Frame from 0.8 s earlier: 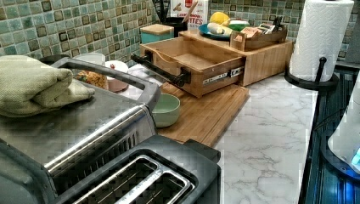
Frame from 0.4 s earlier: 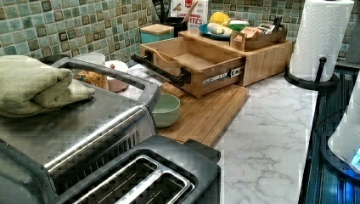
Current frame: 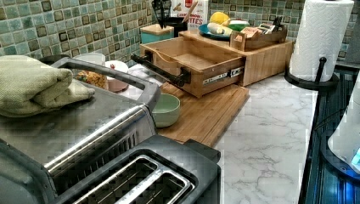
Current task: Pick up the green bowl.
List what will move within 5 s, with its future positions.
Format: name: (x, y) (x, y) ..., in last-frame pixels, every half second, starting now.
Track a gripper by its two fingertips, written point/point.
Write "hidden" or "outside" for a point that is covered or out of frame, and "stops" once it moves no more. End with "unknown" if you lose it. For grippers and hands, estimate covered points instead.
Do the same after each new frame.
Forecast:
green bowl: (164, 110) (164, 110) (164, 110) (164, 110) (164, 110) (164, 110) (164, 110) (164, 110) (165, 110) (168, 110) (169, 98)
black robot gripper: (162, 28)/(165, 28) (157, 43)/(172, 42) (151, 58)/(179, 56) (146, 66)/(178, 65) (147, 76)/(181, 76) (158, 90)/(192, 90) (162, 102)/(197, 107) (165, 112)/(196, 121) (170, 111)/(186, 122) (179, 109)/(189, 118) (184, 96)/(191, 103)

